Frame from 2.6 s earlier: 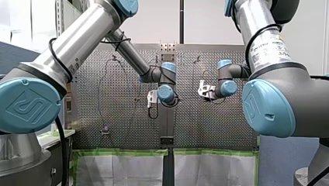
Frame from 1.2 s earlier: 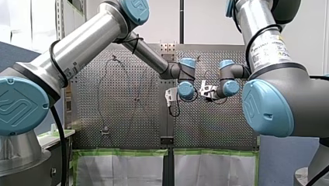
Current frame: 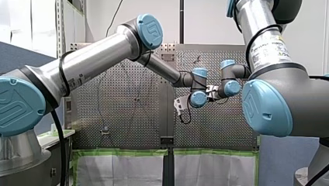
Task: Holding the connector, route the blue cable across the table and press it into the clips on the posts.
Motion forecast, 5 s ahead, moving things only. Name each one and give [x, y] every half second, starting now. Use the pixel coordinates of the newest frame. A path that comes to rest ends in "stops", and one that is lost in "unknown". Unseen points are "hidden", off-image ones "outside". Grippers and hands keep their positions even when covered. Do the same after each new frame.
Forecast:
blue cable with connector: [142, 90] [143, 90] [143, 90] [143, 90] [144, 88] [144, 87] [144, 85] stops
robot's left gripper: [194, 99] [195, 99] [193, 101] [192, 100] [191, 88] [192, 77] [194, 69] [190, 66] [190, 63] [193, 60] [194, 61]
robot's right gripper: [208, 99] [208, 99] [209, 99] [209, 96] [206, 82] [206, 68] [206, 65] [206, 61] [208, 58] [211, 56] [213, 56]

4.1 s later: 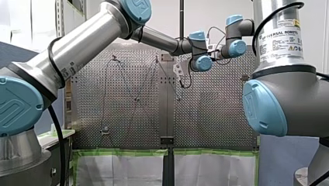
robot's left gripper: [190, 62] [193, 59] [193, 61] [195, 64] [195, 70] [191, 63] [187, 54] [180, 44] [177, 45] [175, 54] [169, 68]

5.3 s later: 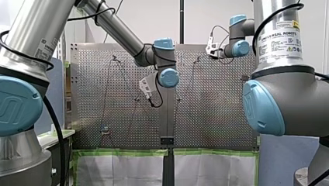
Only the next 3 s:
robot's left gripper: [163, 76] [153, 84] [147, 94] [147, 104] [149, 106] stops

